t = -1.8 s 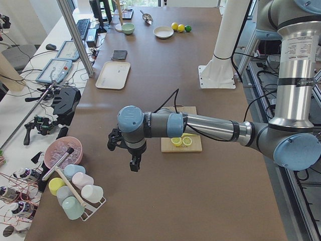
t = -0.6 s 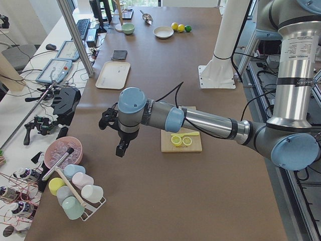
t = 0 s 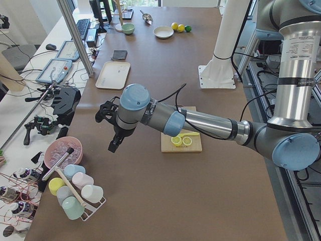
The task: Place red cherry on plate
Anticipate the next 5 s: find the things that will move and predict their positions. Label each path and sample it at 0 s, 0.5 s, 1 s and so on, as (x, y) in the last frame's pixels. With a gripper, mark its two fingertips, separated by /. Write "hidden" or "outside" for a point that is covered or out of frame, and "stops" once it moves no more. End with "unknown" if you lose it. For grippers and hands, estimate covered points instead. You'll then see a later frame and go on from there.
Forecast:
cream round plate: (164, 32) (164, 32) (164, 32) (164, 32) (164, 32) (161, 33) (157, 35) (154, 42) (151, 53) (155, 64) (160, 75)
robot's left gripper: (114, 149)/(124, 133) (117, 147)/(128, 132) (119, 147)/(129, 132) stops
robot's right gripper: (156, 2)/outside (157, 7)/(155, 4) (156, 21)/(155, 18) (160, 28)/(160, 25) (162, 29)/(161, 27) (162, 30)/(162, 30) (157, 31)/(157, 31) (152, 34)/(152, 34) (152, 47)/(152, 47) (158, 63)/(158, 63) (164, 71)/(164, 71)

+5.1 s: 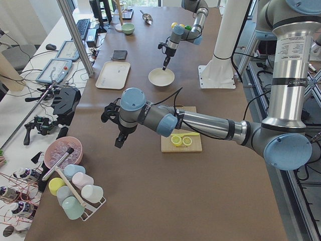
pair of dark red cherries: hidden hidden hidden hidden hidden (178, 122) (178, 122) (178, 122) (176, 118) (169, 101) (162, 85)
robot's left gripper: (120, 145)/(129, 130) (121, 142)/(129, 127) (139, 129)/(144, 114) (162, 127)/(165, 113) (170, 127)/(172, 116) (174, 127)/(176, 119) (174, 125)/(175, 121) (174, 125)/(175, 121) (173, 120)/(173, 119) (168, 105)/(168, 104) (160, 85)/(160, 84)
robot's right gripper: (164, 71)/(164, 71) (159, 66)/(161, 63) (149, 44)/(150, 40) (147, 23)/(147, 19) (152, 13)/(151, 9) (154, 11)/(153, 7) (155, 11)/(154, 7) (155, 11)/(154, 7) (156, 10)/(155, 6) (160, 10)/(159, 6) (163, 9)/(162, 5)

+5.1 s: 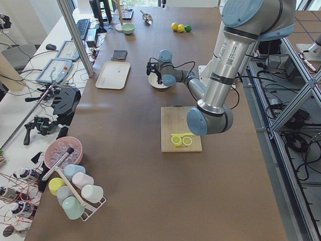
robot's left gripper: (159, 83)/(159, 82) (159, 80)/(159, 75) (157, 80)/(157, 69) (141, 84)/(144, 74) (124, 103)/(131, 92) (120, 131)/(128, 117) (123, 160)/(130, 143) (130, 179)/(135, 160) (133, 178)/(138, 159) (138, 178)/(143, 159) (139, 178)/(144, 160)
robot's right gripper: (163, 9)/(162, 5) (163, 9)/(163, 5) (164, 10)/(163, 6) (166, 11)/(166, 7) (167, 9)/(168, 4) (168, 5)/(168, 1) stops

